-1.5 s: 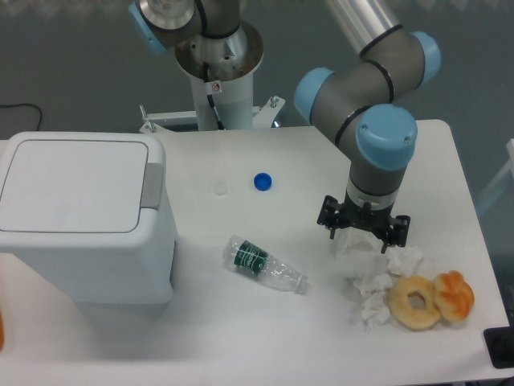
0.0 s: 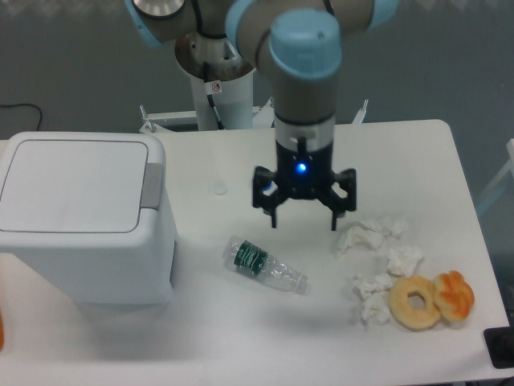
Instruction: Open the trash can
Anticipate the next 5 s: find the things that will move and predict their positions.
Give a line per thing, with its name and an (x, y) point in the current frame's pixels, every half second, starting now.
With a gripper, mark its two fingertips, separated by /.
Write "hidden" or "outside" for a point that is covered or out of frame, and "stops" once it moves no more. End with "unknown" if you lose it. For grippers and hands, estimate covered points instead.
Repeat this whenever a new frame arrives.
white trash can lid: (74, 186) (74, 186) (74, 186) (74, 186) (74, 186) (74, 186) (74, 186) (74, 186) (74, 186) (57, 173) (25, 160)
gripper: (333, 227)/(277, 224) (271, 208)/(261, 208) (178, 210)/(178, 210) (169, 195)/(169, 195) (161, 193)/(161, 193) stops

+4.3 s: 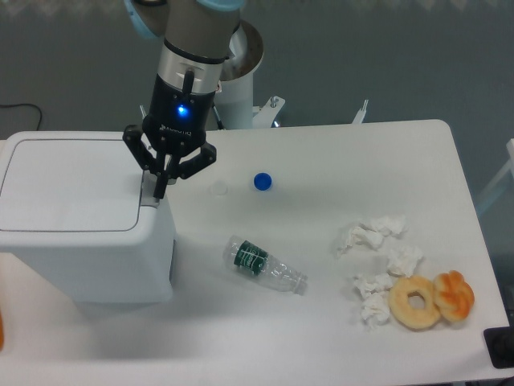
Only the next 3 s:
white trash can lid: (74, 186) (35, 158) (11, 162) stops
gripper: (160, 195)/(160, 195) (160, 197)/(160, 197) (164, 202)/(154, 200) (186, 216)/(165, 212) (287, 213)/(224, 207) (336, 253)/(279, 248) (366, 249)/(318, 236)

